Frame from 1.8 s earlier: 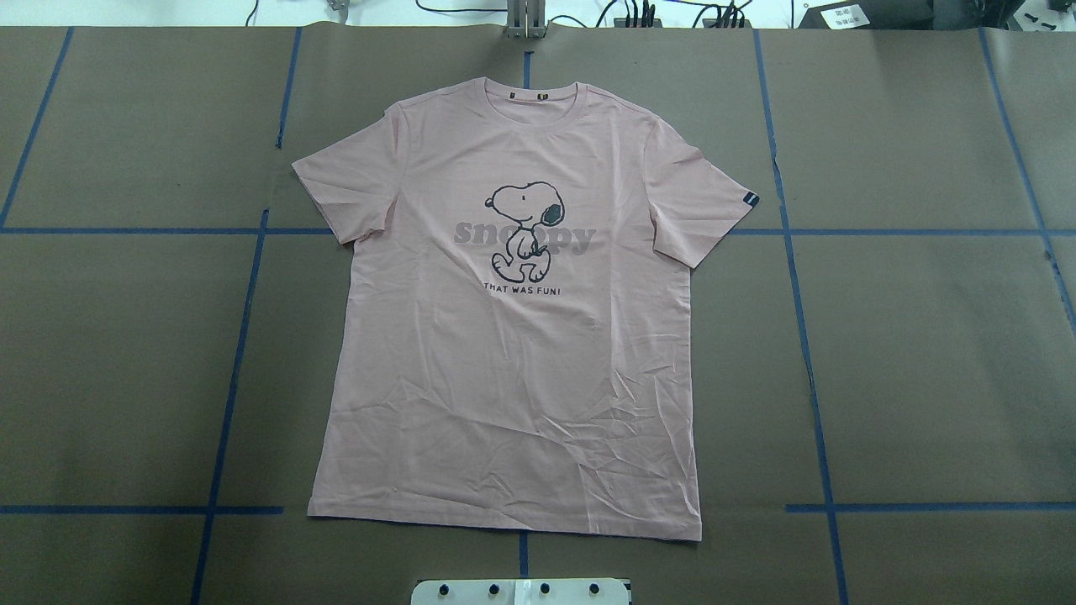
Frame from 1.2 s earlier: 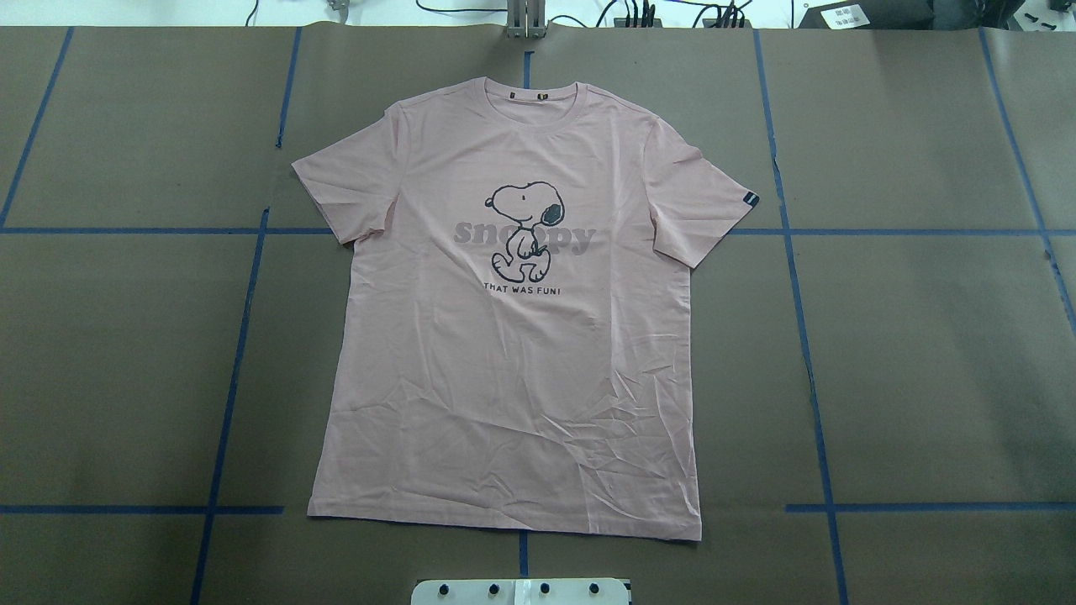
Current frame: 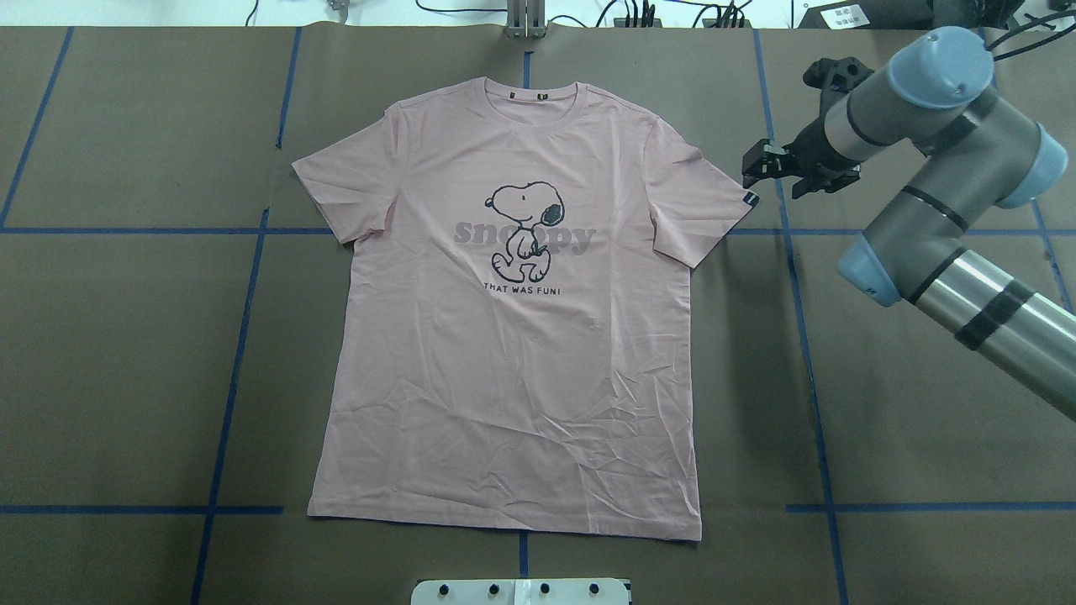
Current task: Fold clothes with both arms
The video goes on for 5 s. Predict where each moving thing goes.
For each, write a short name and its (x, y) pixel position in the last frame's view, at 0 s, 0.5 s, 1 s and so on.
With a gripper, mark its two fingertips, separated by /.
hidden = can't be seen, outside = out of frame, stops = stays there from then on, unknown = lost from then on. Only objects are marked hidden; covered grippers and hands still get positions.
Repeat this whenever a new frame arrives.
robot's left gripper: outside outside outside outside outside outside outside outside outside (37, 161)/(89, 153) (193, 145)/(244, 133)
robot's right gripper: (746, 185)/(793, 194) (722, 187)/(761, 195) (734, 189)/(770, 196) (737, 194)/(770, 200) (744, 198)/(760, 201) (727, 192)/(729, 192) (656, 179)/(657, 179) (617, 171)/(618, 171) (599, 160)/(628, 166) (622, 187)/(678, 197) (703, 194)/(759, 210)

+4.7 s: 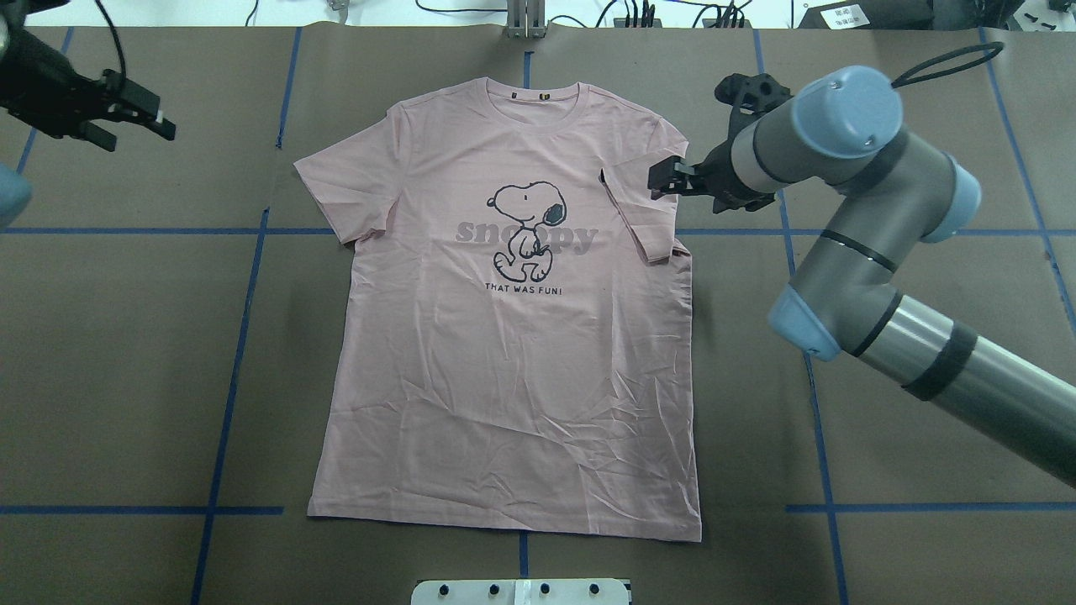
robot's left gripper: (115, 148)/(169, 139) (240, 156)/(289, 145) (282, 168)/(324, 161) (283, 170)/(319, 164) (288, 171)/(317, 167) (300, 171)/(314, 169) (335, 154)/(335, 154) (418, 170)/(419, 170) (439, 158)/(440, 158) (443, 150)/(453, 146) (436, 180)/(478, 164)
robot's right gripper: (655, 193)/(712, 205) (725, 198)/(781, 215) (745, 207)/(801, 224) (749, 211)/(805, 228) (750, 212)/(806, 229) (749, 212)/(805, 229) (746, 214)/(802, 230) (743, 216)/(796, 230) (742, 216)/(792, 229) (734, 213)/(783, 228) (709, 226)/(757, 245)

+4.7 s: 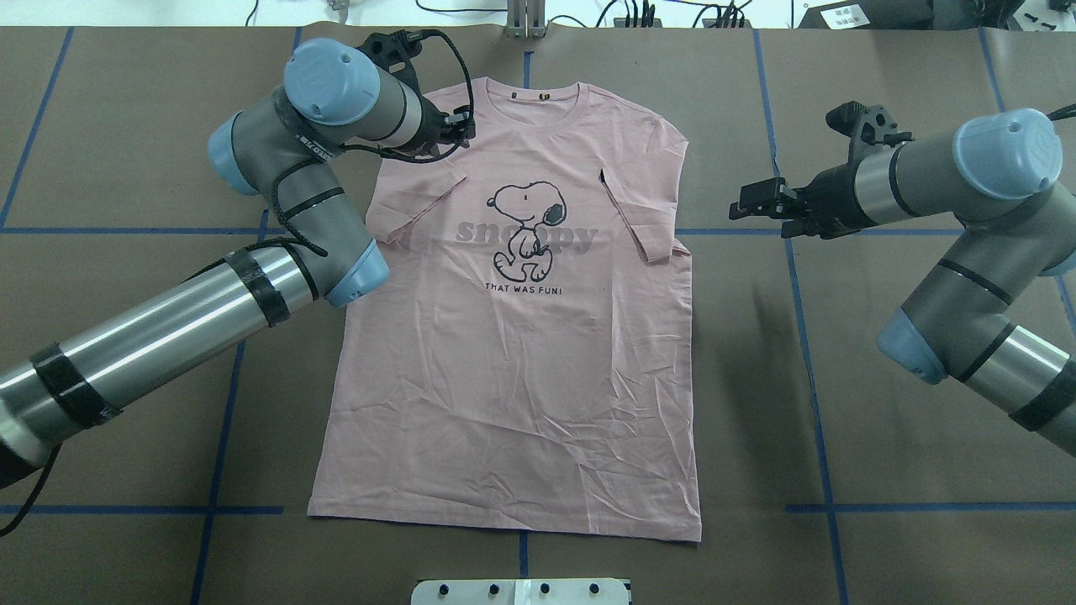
robot's left gripper: (438, 155)/(468, 145) (432, 199)/(473, 183) (421, 219)/(463, 203) (420, 221)/(462, 205) (421, 222)/(462, 206) (421, 221)/(463, 205) (421, 222)/(464, 205) (420, 222)/(462, 205) (420, 222)/(463, 205) (415, 256)/(458, 232) (379, 399)/(428, 378)
robot's right gripper: (728, 213)/(776, 230) (687, 265)/(734, 291) (644, 395)/(696, 422) (649, 474)/(697, 503) (663, 504)/(704, 533) (677, 512)/(717, 540) (677, 521)/(710, 543) (679, 532)/(703, 549) (690, 538)/(691, 538) stops

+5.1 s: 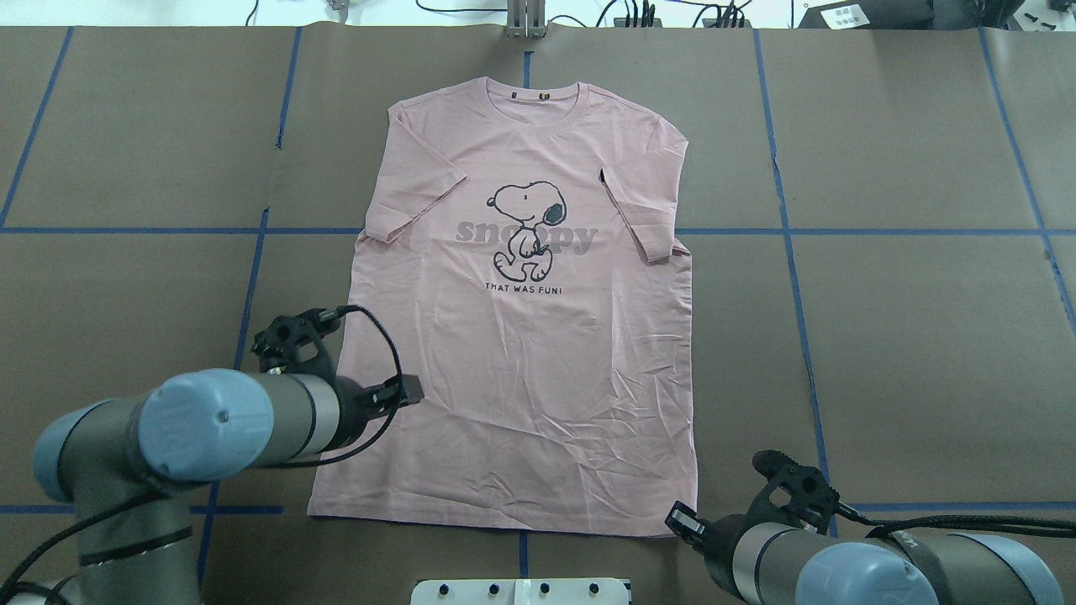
pink Snoopy T-shirt: (519, 318) (519, 318) (519, 318) (519, 318) (519, 318) (520, 318) (523, 324) (527, 338) (525, 316) (525, 272) (524, 248)
robot's left gripper: (352, 430)/(402, 409) (297, 487)/(347, 465) (295, 505)/(342, 483) (299, 509)/(340, 490) (305, 512)/(337, 498) (317, 508)/(325, 504) (331, 519)/(333, 518) (339, 565)/(341, 564) (346, 475)/(348, 474) (365, 322)/(367, 321) (355, 210)/(356, 209)
robot's right gripper: (686, 532)/(686, 533) (686, 533)/(686, 534) (685, 534)/(686, 535) (685, 535)/(685, 535) (685, 534)/(685, 535) (684, 535)/(684, 535) (693, 538)/(694, 538) (733, 545)/(733, 545) (708, 424)/(709, 424) (676, 268)/(676, 269) (697, 180)/(698, 180)

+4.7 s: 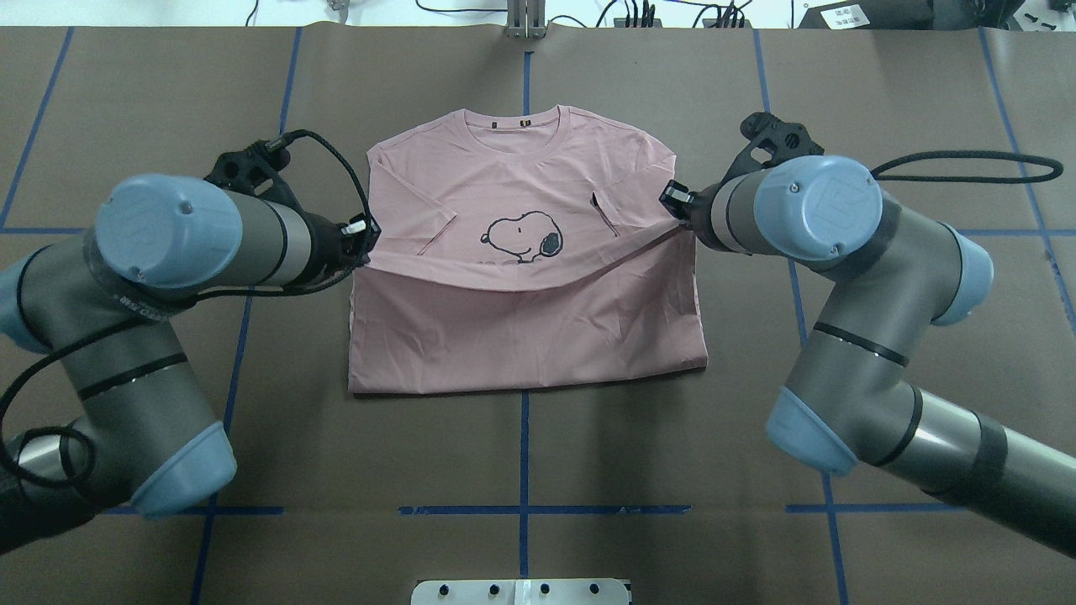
pink Snoopy T-shirt: (525, 257) (523, 240) (522, 232) stops
robot's left gripper: (364, 267)/(366, 265) (353, 183)/(354, 182) (360, 152)/(361, 151) (360, 152)/(361, 151) (356, 145)/(357, 145) (356, 146)/(358, 145) (359, 150)/(364, 147) (355, 129)/(375, 116) (354, 114)/(373, 100) (339, 129)/(358, 115) (329, 136)/(347, 123)
robot's right gripper: (685, 224)/(685, 224) (693, 156)/(694, 156) (674, 141)/(674, 141) (669, 131)/(669, 131) (671, 123)/(672, 123) (666, 134)/(666, 135) (667, 144)/(669, 145) (668, 134)/(685, 141) (681, 161)/(704, 171) (676, 242)/(707, 258) (682, 284)/(716, 303)

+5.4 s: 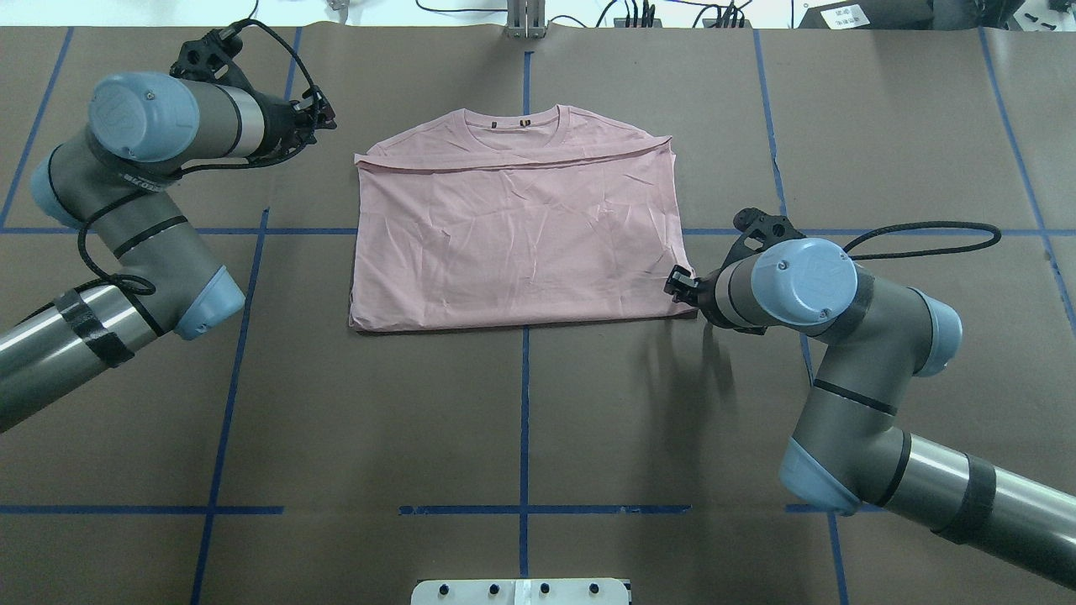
pink Snoopy T-shirt: (521, 223) (521, 223) (525, 230) (592, 310) (642, 403) (651, 422) stops
robot's left gripper: (314, 139)/(333, 125) (314, 137)/(332, 122) (311, 135)/(330, 120) (333, 148)/(350, 132) (359, 179)/(378, 161) (399, 291)/(424, 269) (418, 401)/(451, 375) (413, 429)/(449, 403) (425, 423)/(456, 400) (432, 412)/(447, 401) (423, 393)/(423, 392)
robot's right gripper: (678, 297)/(710, 314) (686, 303)/(702, 311) (697, 317)/(697, 317) (741, 453)/(741, 453) outside (743, 563)/(781, 585) (719, 382)/(778, 423) (709, 354)/(767, 394) stops

